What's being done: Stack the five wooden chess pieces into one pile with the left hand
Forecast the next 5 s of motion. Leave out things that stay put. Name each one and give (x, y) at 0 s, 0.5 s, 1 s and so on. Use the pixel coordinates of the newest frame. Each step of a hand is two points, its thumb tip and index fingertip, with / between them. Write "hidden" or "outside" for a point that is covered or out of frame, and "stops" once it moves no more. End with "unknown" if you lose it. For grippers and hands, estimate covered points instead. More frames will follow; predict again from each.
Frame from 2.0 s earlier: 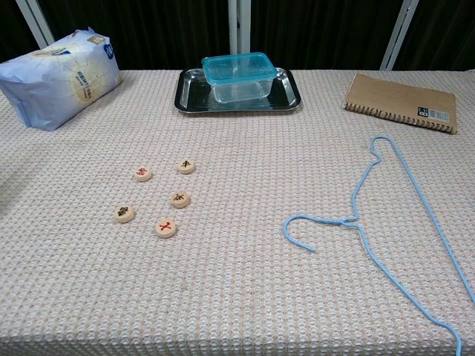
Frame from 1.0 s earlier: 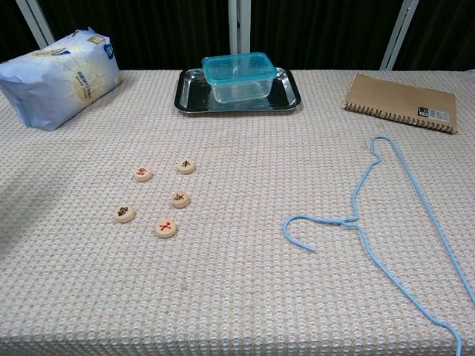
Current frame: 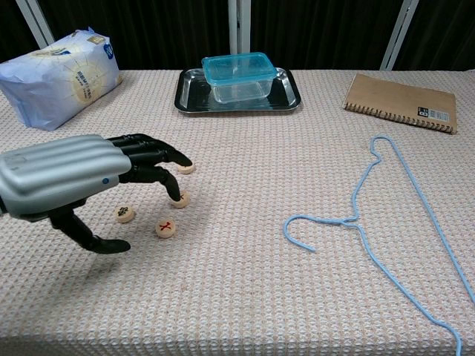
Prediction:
wooden chess piece with red 士: (165, 228) (165, 228) (165, 228) (163, 231) (152, 223) (125, 198) (122, 207) (120, 211) (122, 210) stops
left robot hand: (128, 246)/(177, 200) (144, 239)/(180, 210) (149, 238)/(176, 217) (154, 239)/(173, 224) (146, 231)/(160, 215) (118, 208)/(133, 189) (115, 216)/(129, 199) (112, 219)/(127, 202) (115, 218)/(130, 200) (116, 218)/(135, 198) (119, 214)/(143, 190)

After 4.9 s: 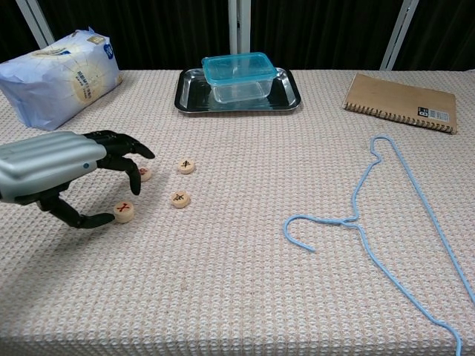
wooden chess piece with black 象: (180, 199) (180, 199) (180, 199) (180, 199) (180, 199) (178, 200) (179, 197) (161, 188) (116, 199) (120, 203) (121, 205)
left robot hand: (114, 217)/(137, 194) (135, 208)/(160, 181) (157, 207)/(178, 184) (173, 208)/(188, 189) (174, 209)/(188, 191) (177, 211)/(187, 194) (178, 206)/(188, 191) (159, 198)/(170, 181) (113, 210)/(126, 193) (117, 213)/(129, 196) (119, 214)/(131, 197)

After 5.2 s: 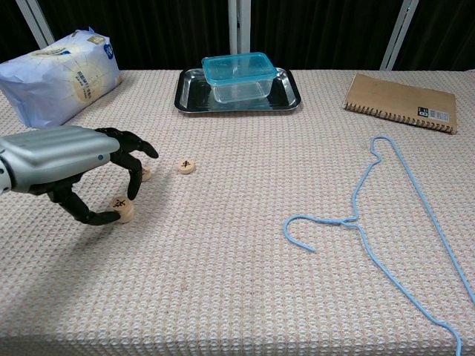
wooden chess piece with red 帅: (142, 174) (142, 174) (142, 174) (142, 174) (142, 174) (142, 174) (141, 174) (143, 157) (127, 173) (121, 196) (117, 200)
left robot hand: (120, 215)/(131, 198) (120, 215)/(135, 197) (116, 203)/(137, 180) (125, 162)/(144, 140) (140, 177)/(157, 158) (140, 183)/(151, 168) (140, 183)/(146, 168) (141, 168)/(148, 151) (124, 185)/(135, 166) (117, 208)/(128, 188) (113, 211)/(125, 192)

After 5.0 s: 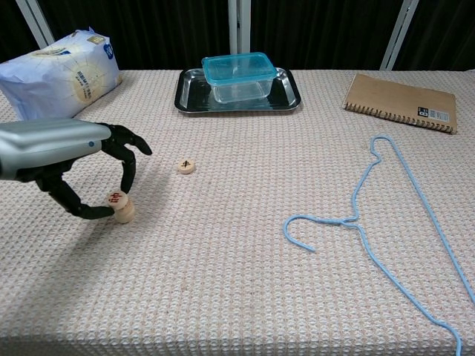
wooden chess piece with black 卒: (186, 166) (186, 166) (186, 166) (186, 166) (186, 166) (186, 166) (186, 166) (186, 166) (186, 166) (183, 164) (149, 160)
left robot hand: (113, 211)/(125, 192) (111, 209)/(124, 191) (117, 208)/(131, 189) (105, 205)/(143, 164) (123, 156)/(156, 115) (171, 173)/(190, 145) (176, 177)/(191, 153) (178, 177)/(191, 157) (182, 175)/(192, 159) (181, 172)/(189, 158) (146, 168)/(157, 154)

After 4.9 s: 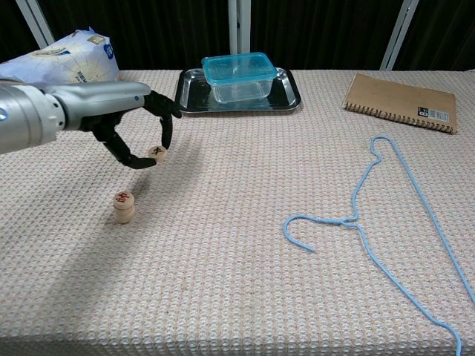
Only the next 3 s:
wooden chess piece with black 卒: (157, 154) (116, 184) (122, 197) stops
left robot hand: (155, 162)/(165, 148) (111, 194)/(126, 177) (118, 207)/(132, 190) (117, 204)/(131, 186) (110, 199)/(130, 175) (81, 181)/(118, 136) outside

